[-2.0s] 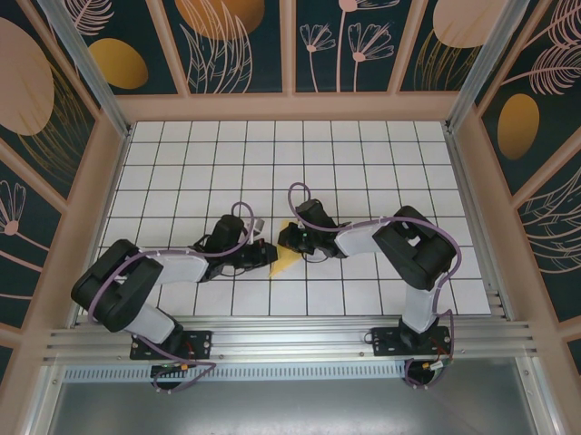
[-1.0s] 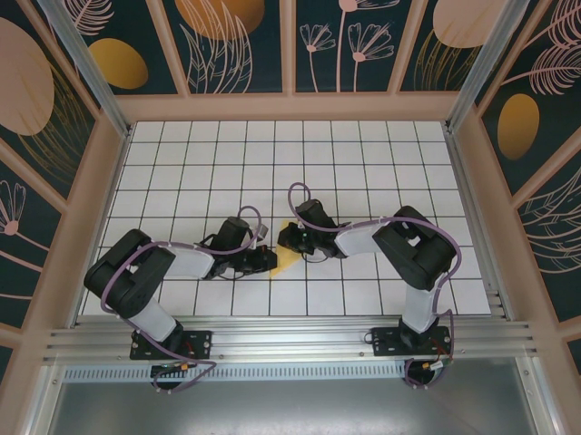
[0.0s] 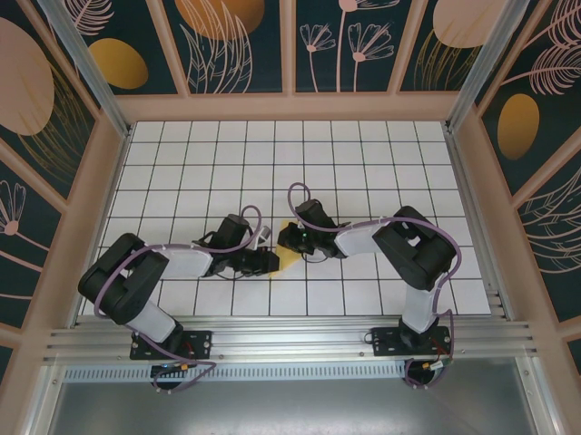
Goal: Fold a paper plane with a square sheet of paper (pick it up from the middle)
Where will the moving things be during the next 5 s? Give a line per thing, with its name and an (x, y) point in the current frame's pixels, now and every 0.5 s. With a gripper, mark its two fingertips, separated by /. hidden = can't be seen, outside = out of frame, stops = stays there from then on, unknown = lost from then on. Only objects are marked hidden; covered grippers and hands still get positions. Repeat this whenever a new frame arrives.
robot's left gripper: (279, 268)/(282, 267) (276, 270)/(278, 270) (275, 272)/(276, 272) (271, 275)/(272, 275) (268, 267)/(271, 266) (279, 259)/(282, 258) (277, 262)/(278, 262) stops
robot's right gripper: (280, 241)/(283, 242) (280, 241)/(283, 242) (280, 241)/(283, 242) (280, 242)/(283, 242) (280, 242)/(283, 243) (280, 242)/(283, 243) (279, 240)/(282, 242) (284, 243)/(284, 243) (281, 249)/(282, 249) (288, 238)/(289, 238) (295, 229)/(296, 229)

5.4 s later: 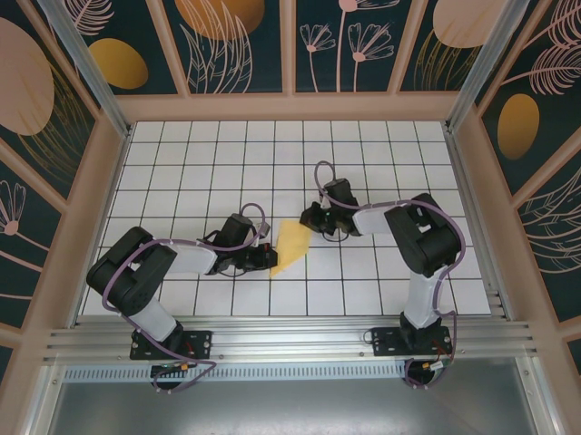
robot's left gripper: (277, 263)/(278, 263) (277, 263)/(278, 263) (277, 263)/(278, 263) (277, 263)/(278, 263) (277, 263)/(278, 263) (277, 263)/(278, 263) (277, 263)/(278, 263) (272, 262)/(273, 262) (289, 241)/(290, 240) (289, 250)/(291, 249) (283, 256)/(285, 255)
robot's right gripper: (301, 221)/(302, 222) (306, 209)/(308, 210) (281, 240)/(282, 240) (281, 248)/(282, 248) (295, 230)/(296, 230) (306, 214)/(308, 215) (286, 231)/(288, 231) (288, 235)/(289, 235) stops

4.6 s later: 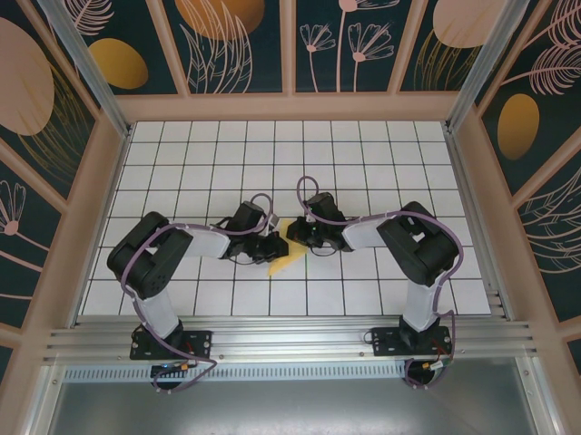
robot's left gripper: (288, 254)/(290, 254) (280, 258)/(283, 258) (270, 266)/(273, 265) (278, 263)/(280, 263) (273, 271)/(275, 270) (264, 271)/(267, 270) (268, 245)/(273, 244) stops
robot's right gripper: (288, 235)/(289, 235) (288, 235)/(289, 236) (287, 235)/(288, 235) (287, 235)/(288, 235) (287, 235)/(288, 235) (286, 235)/(288, 235) (286, 234)/(288, 234) (290, 227)/(296, 229) (301, 243)/(310, 248) (300, 245)/(308, 250) (297, 244)/(304, 250)

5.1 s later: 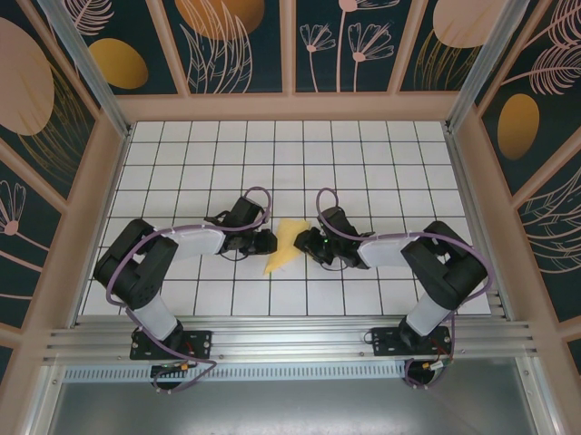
yellow folded paper: (288, 242) (288, 242) (288, 241) (290, 240) (305, 239) (315, 240) (307, 243) (291, 245) stops
robot's left gripper: (271, 248)/(276, 248) (271, 248)/(276, 248) (272, 248)/(276, 248) (270, 249)/(275, 248) (248, 231)/(258, 230) (231, 228)/(243, 225) (213, 230)/(227, 224) (213, 235)/(228, 229) (219, 238)/(234, 232) (240, 245)/(254, 240) (256, 246)/(269, 241)
robot's right gripper: (296, 244)/(304, 250) (291, 241)/(299, 247) (286, 237)/(291, 242) (284, 237)/(284, 237) (299, 218)/(300, 218) (321, 219)/(322, 219) (305, 238)/(305, 238) (289, 245)/(294, 244) (264, 240)/(285, 238) (303, 243)/(305, 243) (299, 243)/(300, 244)

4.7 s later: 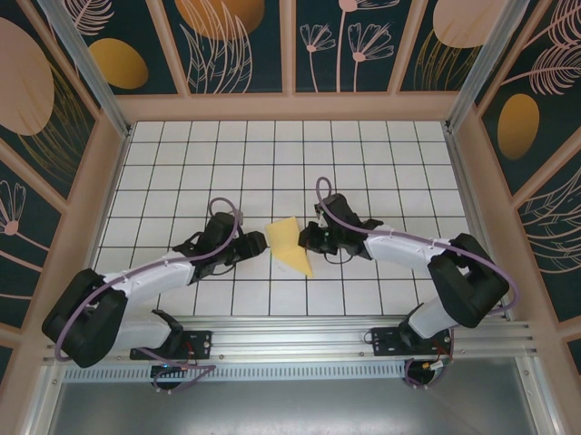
robot's left gripper: (250, 247)/(264, 242) (257, 247)/(270, 242) (263, 248)/(275, 242) (269, 249)/(281, 241) (269, 251)/(280, 243) (272, 249)/(283, 241) (274, 251)/(284, 242) (275, 251)/(284, 243) (277, 248)/(282, 243) stops
robot's right gripper: (300, 242)/(301, 242) (303, 249)/(304, 249) stops

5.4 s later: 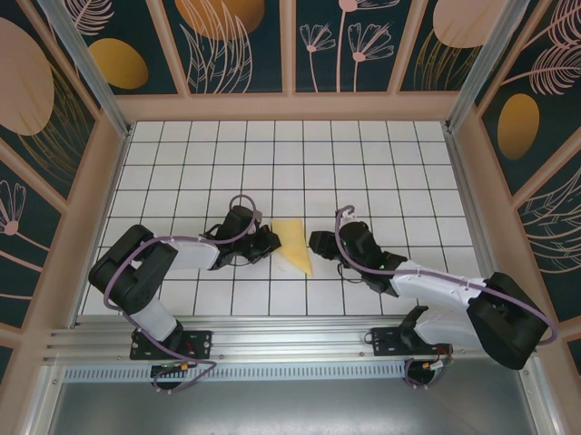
robot's left gripper: (281, 245)/(281, 245) (281, 245)/(281, 245) (281, 244)/(282, 243) (281, 244)/(282, 243) (281, 244)/(282, 243) (270, 239)/(278, 233) (246, 231)/(257, 223) (254, 235)/(265, 228) (265, 241)/(274, 235) (270, 242)/(279, 236) (281, 239)/(290, 233)
robot's right gripper: (312, 235)/(323, 236) (301, 258)/(311, 251) (294, 268)/(302, 259) (295, 262)/(300, 256) (297, 257)/(298, 256) (296, 258)/(297, 257) (290, 260)/(291, 260) stops

